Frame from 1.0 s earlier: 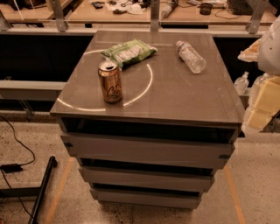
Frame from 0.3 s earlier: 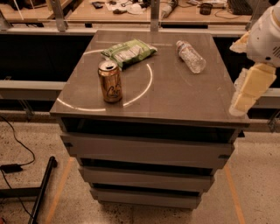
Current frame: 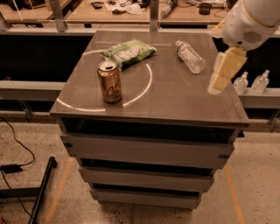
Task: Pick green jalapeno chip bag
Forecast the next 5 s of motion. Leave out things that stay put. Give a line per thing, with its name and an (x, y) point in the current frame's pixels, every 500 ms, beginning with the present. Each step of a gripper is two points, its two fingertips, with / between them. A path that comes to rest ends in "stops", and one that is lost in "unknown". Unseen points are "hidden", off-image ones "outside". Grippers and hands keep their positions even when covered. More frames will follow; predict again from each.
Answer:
robot gripper with yellow fingers: (213, 91)/(217, 68) (193, 77)/(197, 56) (171, 67)/(175, 47) (151, 57)/(154, 40) (136, 53)/(140, 38) (130, 55)/(134, 40) (127, 59)/(131, 45) (125, 61)/(129, 47) (126, 61)/(127, 48) (128, 58)/(129, 51) (137, 54)/(138, 50)

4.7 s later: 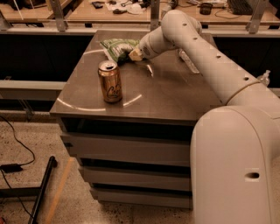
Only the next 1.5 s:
green jalapeno chip bag: (124, 50) (132, 52) stops
robot gripper with yellow fingers: (129, 56)/(130, 53) (140, 53)/(141, 49) stops

